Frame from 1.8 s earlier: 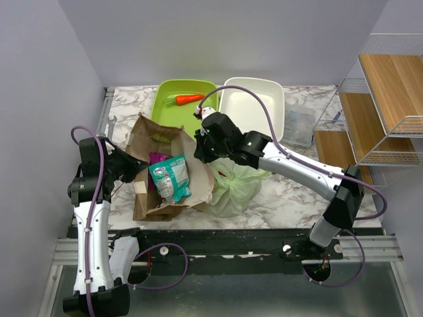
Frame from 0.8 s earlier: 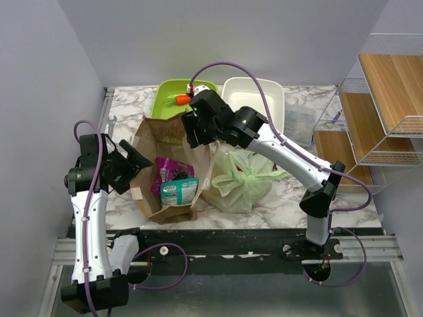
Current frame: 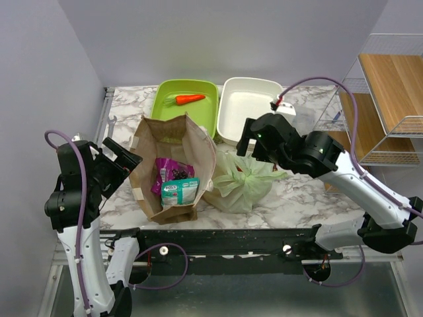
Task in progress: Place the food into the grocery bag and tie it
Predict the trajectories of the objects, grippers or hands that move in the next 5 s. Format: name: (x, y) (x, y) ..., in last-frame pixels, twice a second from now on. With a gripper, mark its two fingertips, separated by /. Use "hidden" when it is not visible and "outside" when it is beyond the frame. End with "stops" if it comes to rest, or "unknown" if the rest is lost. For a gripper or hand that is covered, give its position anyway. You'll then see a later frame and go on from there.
knotted light green plastic bag of food: (239, 181) (239, 181) (237, 182) (236, 182) (236, 179) (241, 166) (250, 149) (252, 116) (225, 100) (191, 124) (168, 145)
robot's left gripper: (123, 177)/(140, 157) (122, 182)/(140, 162) (123, 185)/(141, 165) (124, 185)/(141, 165) (123, 183)/(141, 163) (122, 172)/(141, 153) (124, 155)/(145, 141) (124, 155)/(146, 143) (124, 156)/(146, 143) (124, 158)/(146, 146) (123, 163)/(145, 151)
robot's right gripper: (239, 145)/(266, 150) (246, 163)/(267, 179) (242, 170)/(261, 188) (238, 173)/(250, 185) (243, 177)/(244, 178) (250, 152)/(252, 153) (262, 128)/(263, 128) (269, 91)/(270, 91) (243, 65)/(244, 64) (189, 88)/(190, 87) (165, 117)/(165, 115)

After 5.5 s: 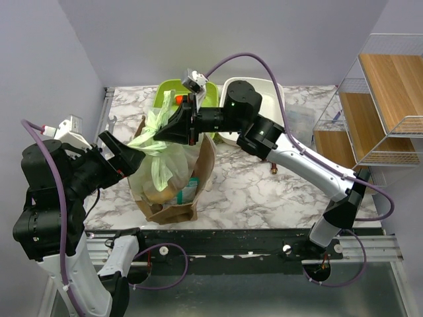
brown paper grocery bag: (172, 169) (167, 171) (167, 171) (168, 171) (168, 171) (168, 171) (168, 171) (166, 167) (168, 162) (181, 159) (197, 162)
knotted light green plastic bag of food: (163, 158) (161, 172) (164, 169) (170, 172) (169, 170) (169, 170) (169, 170) (169, 166) (165, 156) (177, 154) (196, 159)
robot's left gripper: (120, 163)/(143, 152) (118, 164)/(141, 152) (120, 165)/(142, 152) (120, 166)/(141, 151) (109, 174)/(131, 156) (109, 184)/(129, 166) (114, 188)/(129, 175) (128, 179)/(128, 179) (150, 160)/(150, 160) (170, 163)/(170, 163) (186, 162)/(186, 162)
robot's right gripper: (153, 137)/(153, 136) (155, 156)/(155, 155) (167, 145)/(168, 144) (176, 154)/(177, 153) (173, 147)/(188, 133) (205, 144)/(225, 134) (211, 159)/(221, 156) (211, 157)/(212, 157) (179, 147)/(180, 146) (178, 151)/(179, 151) (214, 151)/(215, 151)

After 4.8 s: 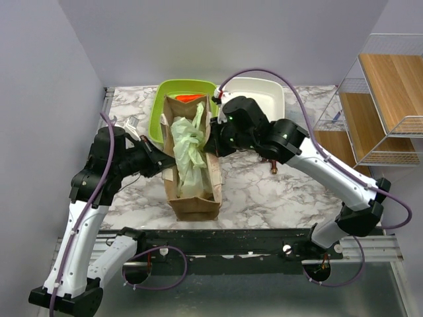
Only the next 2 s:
brown paper grocery bag: (191, 158) (208, 168) (215, 173) (224, 180) (229, 180)
knotted light green plastic bag of food: (190, 156) (210, 166) (217, 171) (224, 177) (229, 176)
robot's left gripper: (177, 160)/(177, 160) (198, 166)/(198, 166) (198, 169)/(204, 165) (176, 158)/(194, 151) (148, 152)/(167, 144)
robot's right gripper: (205, 149)/(205, 148) (226, 161)/(227, 160) (228, 164)/(242, 161) (225, 151)/(249, 146) (232, 129)/(257, 128)

